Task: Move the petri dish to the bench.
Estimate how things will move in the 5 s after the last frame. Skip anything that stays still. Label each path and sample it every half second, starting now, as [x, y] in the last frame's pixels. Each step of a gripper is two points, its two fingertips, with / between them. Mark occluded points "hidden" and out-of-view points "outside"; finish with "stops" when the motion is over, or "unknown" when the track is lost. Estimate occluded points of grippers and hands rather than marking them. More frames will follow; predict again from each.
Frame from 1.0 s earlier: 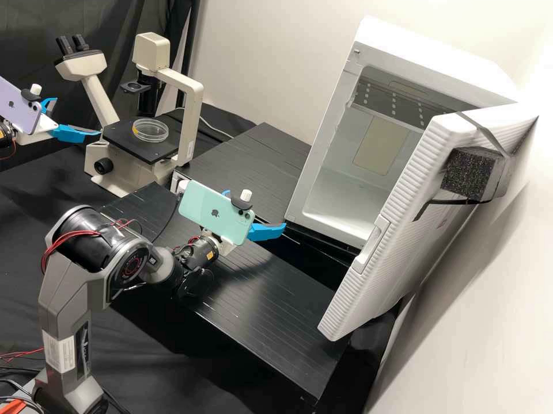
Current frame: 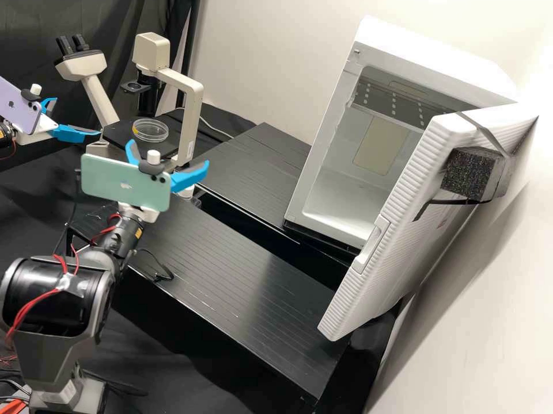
robot's right gripper: [206, 166]/[126, 143] [181, 137]/[106, 126] [172, 141]/[101, 120] [170, 133]/[103, 114] [172, 129]/[107, 113] [176, 141]/[115, 121] [178, 143]/[117, 125] [175, 146]/[116, 127] [176, 146]/[117, 130] [169, 142]/[129, 132] [171, 143]/[131, 132]

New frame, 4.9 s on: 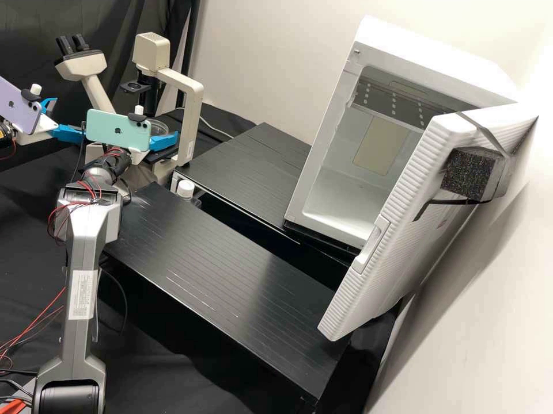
clear petri dish: [150, 130] [153, 130] [154, 130] [162, 147] [170, 163] [190, 196] [213, 236] [213, 250] [214, 253] [221, 254] [224, 255]
robot's right gripper: [170, 143]/[131, 132] [172, 143]/[132, 133] [172, 144]/[132, 133] [176, 141]/[135, 131] [185, 147]/[140, 134] [210, 201]/[164, 184] [238, 251]/[194, 223] [237, 258]/[194, 231] [232, 259]/[189, 235] [239, 268]/[198, 243] [250, 282]/[191, 243]

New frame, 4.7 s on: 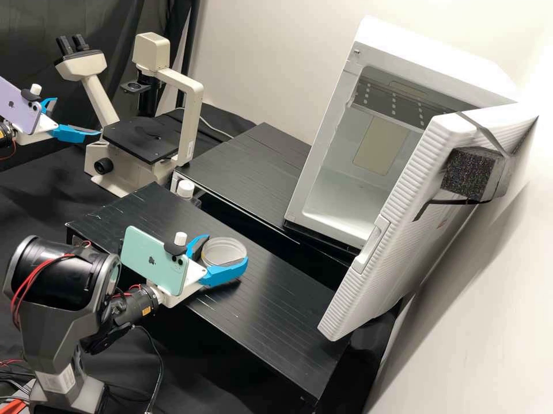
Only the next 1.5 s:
robot's right gripper: [244, 272]/[203, 246] [250, 282]/[191, 243] [255, 283]/[198, 238] [259, 273]/[200, 220]

